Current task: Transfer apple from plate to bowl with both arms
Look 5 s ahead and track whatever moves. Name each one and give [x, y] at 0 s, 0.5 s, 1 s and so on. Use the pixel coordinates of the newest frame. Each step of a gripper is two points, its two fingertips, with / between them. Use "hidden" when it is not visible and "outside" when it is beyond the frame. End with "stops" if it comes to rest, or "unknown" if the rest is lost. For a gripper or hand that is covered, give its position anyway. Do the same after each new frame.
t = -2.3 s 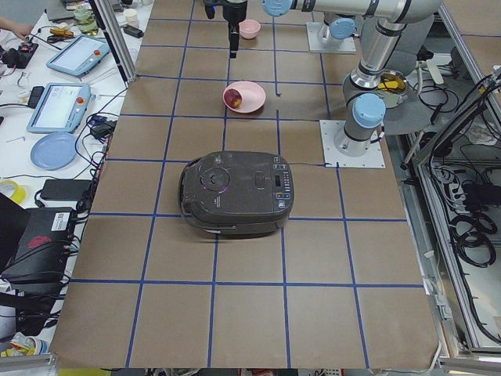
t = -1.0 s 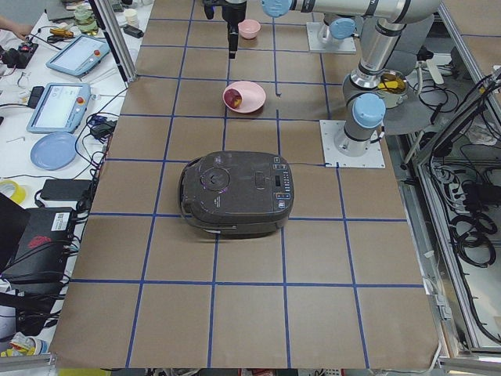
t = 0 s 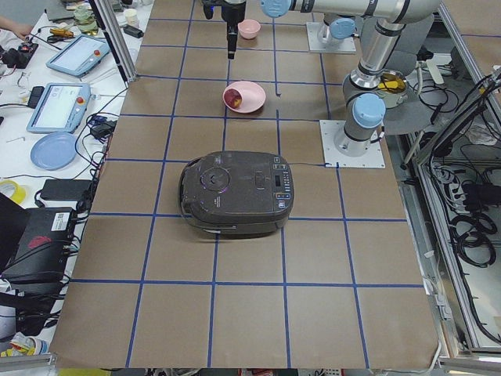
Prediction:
red apple: [233, 98] [233, 98] [233, 98] [233, 98] [233, 98] [233, 98] [233, 98] [233, 97] [233, 96] [232, 84] [231, 61]
left gripper: [231, 59]/[232, 54] [230, 61]/[231, 56] [229, 65]/[230, 59] [228, 82]/[232, 76] [231, 98]/[234, 90] [233, 101]/[234, 93] [235, 103]/[233, 94] [237, 104]/[233, 94] [237, 102]/[234, 92] [235, 90]/[233, 81] [232, 68]/[232, 58]

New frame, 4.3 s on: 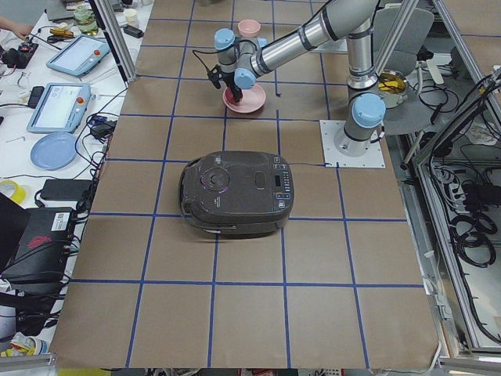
red apple: [233, 95] [232, 72] [230, 51] [230, 52] [230, 53] [230, 54] [230, 54] [229, 53] [228, 51] [227, 48] [230, 46]
small pink bowl: [249, 29] [249, 29] [249, 29] [249, 29] [249, 30] [246, 38] [244, 46] [243, 51] [243, 54] [243, 56] [243, 58]
left gripper: [237, 101]/[234, 92] [234, 79]/[232, 69] [230, 59]/[231, 49] [229, 60]/[230, 50] [229, 61]/[230, 51] [228, 62]/[230, 51] [228, 62]/[230, 52] [228, 62]/[229, 51] [227, 59]/[229, 48] [227, 56]/[228, 46] [231, 53]/[231, 44]
right gripper: outside outside outside outside [248, 25]/[248, 22] [246, 33]/[246, 29] [244, 41]/[244, 37] [243, 45]/[243, 42] outside outside outside

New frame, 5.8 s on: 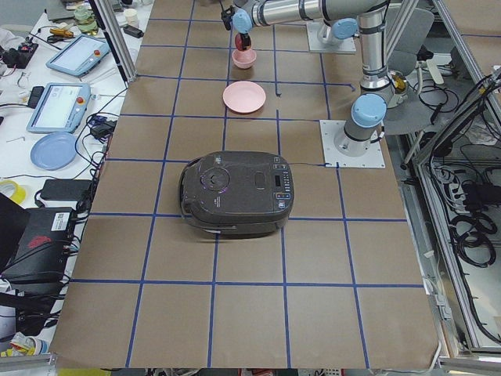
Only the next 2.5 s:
red apple: [243, 42] [242, 48] [242, 54] stops
left gripper: [246, 47]/[243, 40] [246, 49]/[243, 42] [246, 51]/[244, 44] [240, 54]/[239, 47] [232, 57]/[233, 51] [229, 59]/[230, 53]

